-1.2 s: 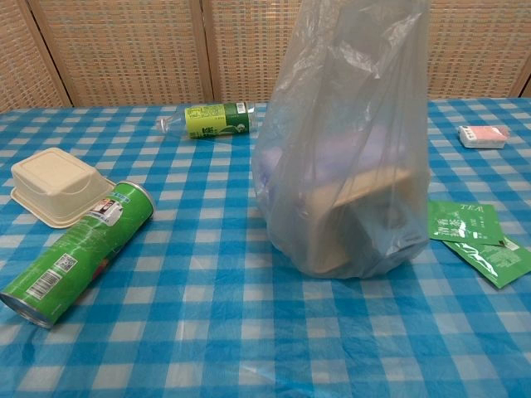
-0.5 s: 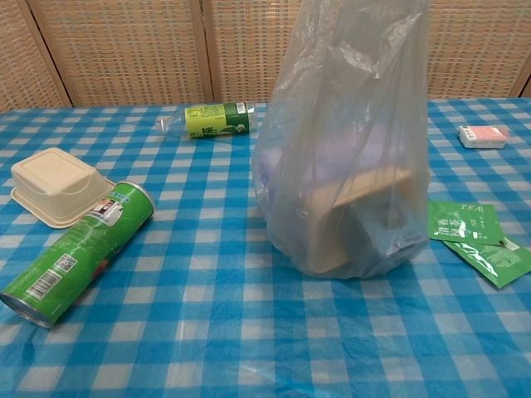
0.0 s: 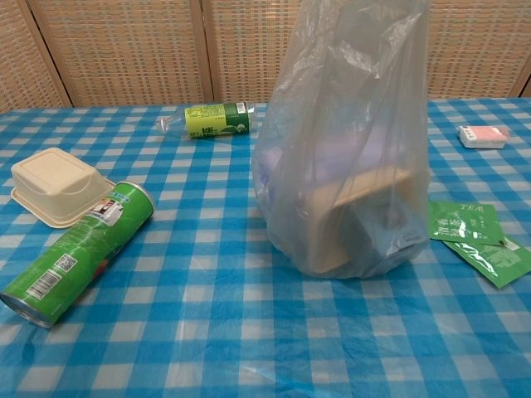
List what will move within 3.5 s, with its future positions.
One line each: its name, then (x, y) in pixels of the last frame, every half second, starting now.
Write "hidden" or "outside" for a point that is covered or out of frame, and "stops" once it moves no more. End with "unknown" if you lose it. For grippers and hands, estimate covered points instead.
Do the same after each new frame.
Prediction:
translucent plastic bag with boxes: (345, 146) (345, 146) (345, 146) (341, 145) (343, 146) (342, 145) (344, 141) (353, 121)

